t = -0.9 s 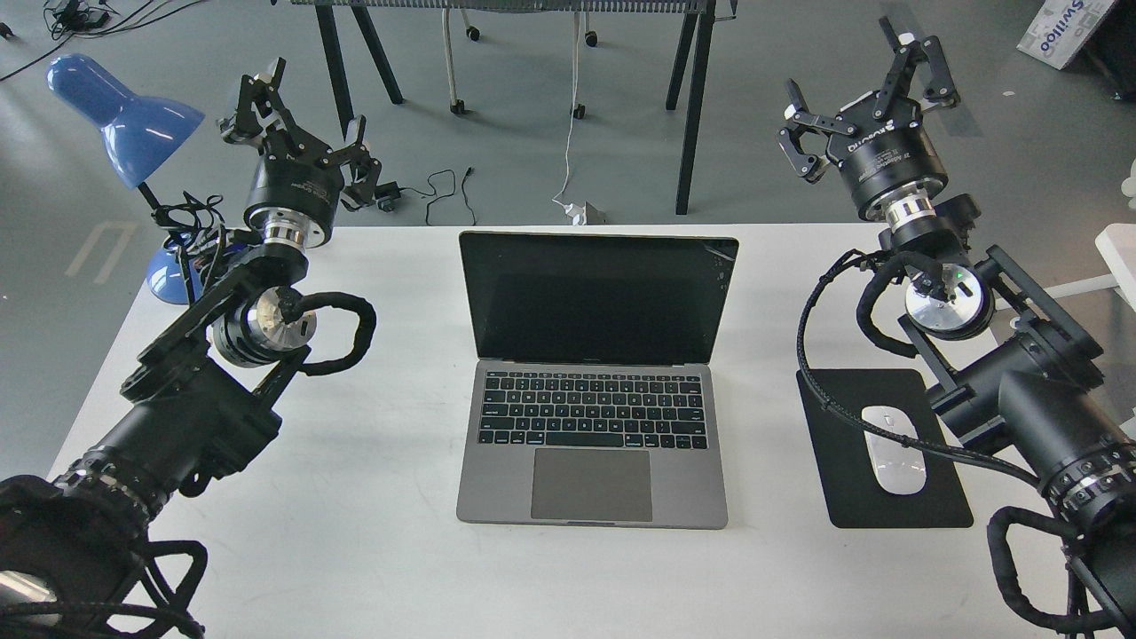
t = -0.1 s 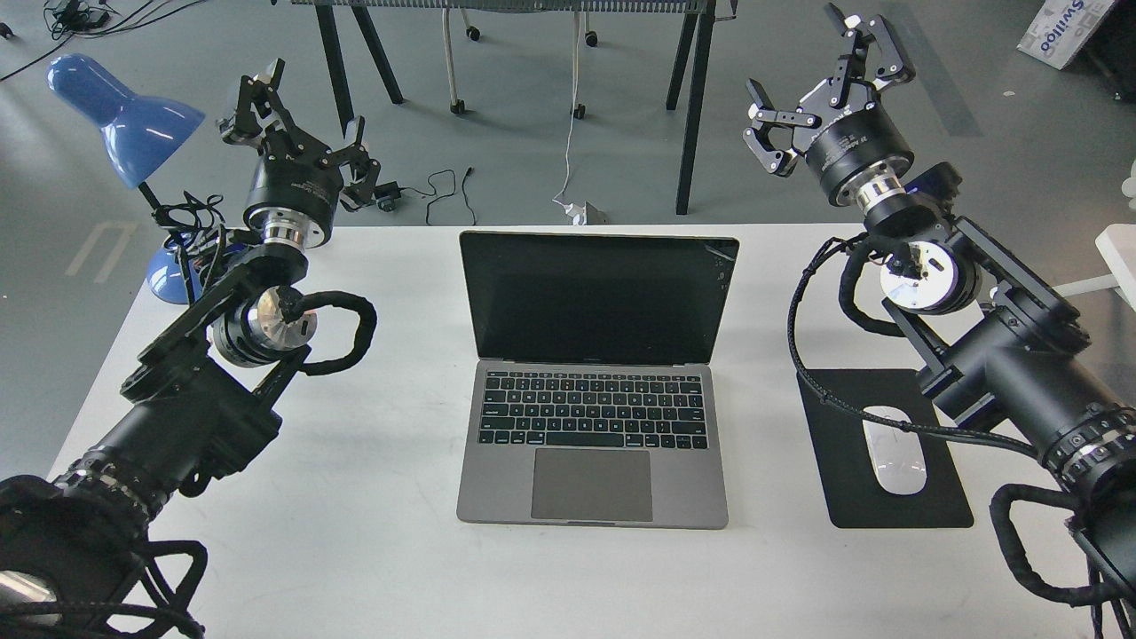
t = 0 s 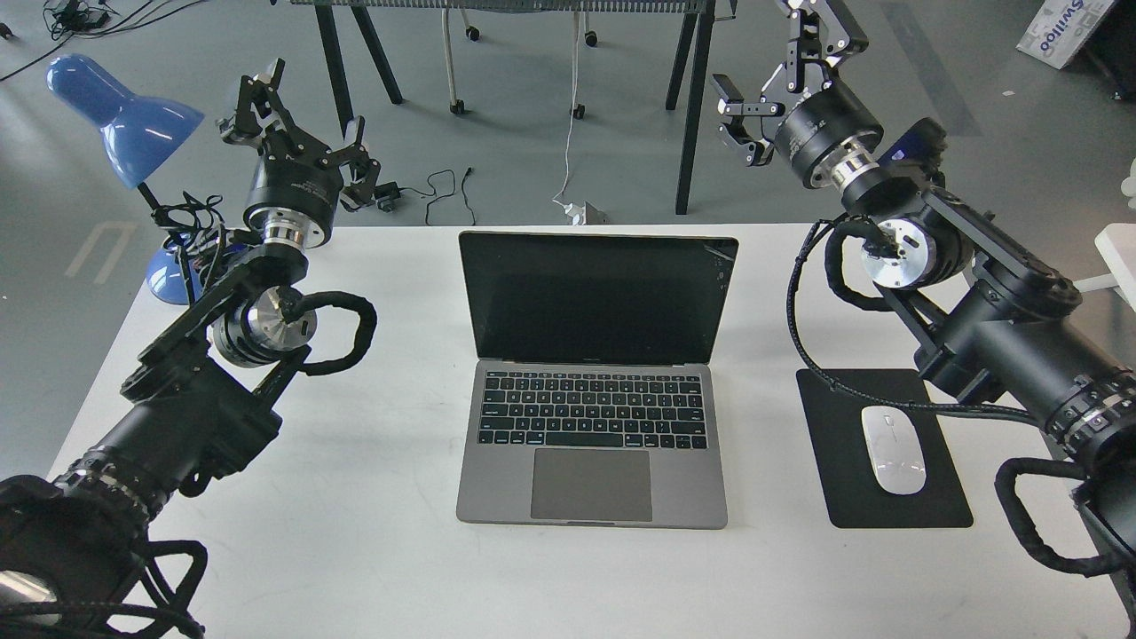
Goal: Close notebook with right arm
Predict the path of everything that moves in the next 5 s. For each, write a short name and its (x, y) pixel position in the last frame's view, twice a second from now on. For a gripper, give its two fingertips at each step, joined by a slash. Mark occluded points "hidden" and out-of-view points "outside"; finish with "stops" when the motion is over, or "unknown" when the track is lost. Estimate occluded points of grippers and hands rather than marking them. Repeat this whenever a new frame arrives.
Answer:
gray laptop: (596, 378) (596, 378) (596, 378) (596, 379) (596, 386) (595, 413) (593, 439) stops
robot's right gripper: outside/(717, 71) (678, 42)/(676, 117) (656, 100)/(675, 162) (643, 147)/(670, 203) (640, 165)/(667, 221) (615, 238)/(648, 286) (593, 328)/(632, 368) (579, 410)/(624, 438) (585, 457)/(632, 480) (566, 380)/(610, 410) (683, 62)/(687, 132)

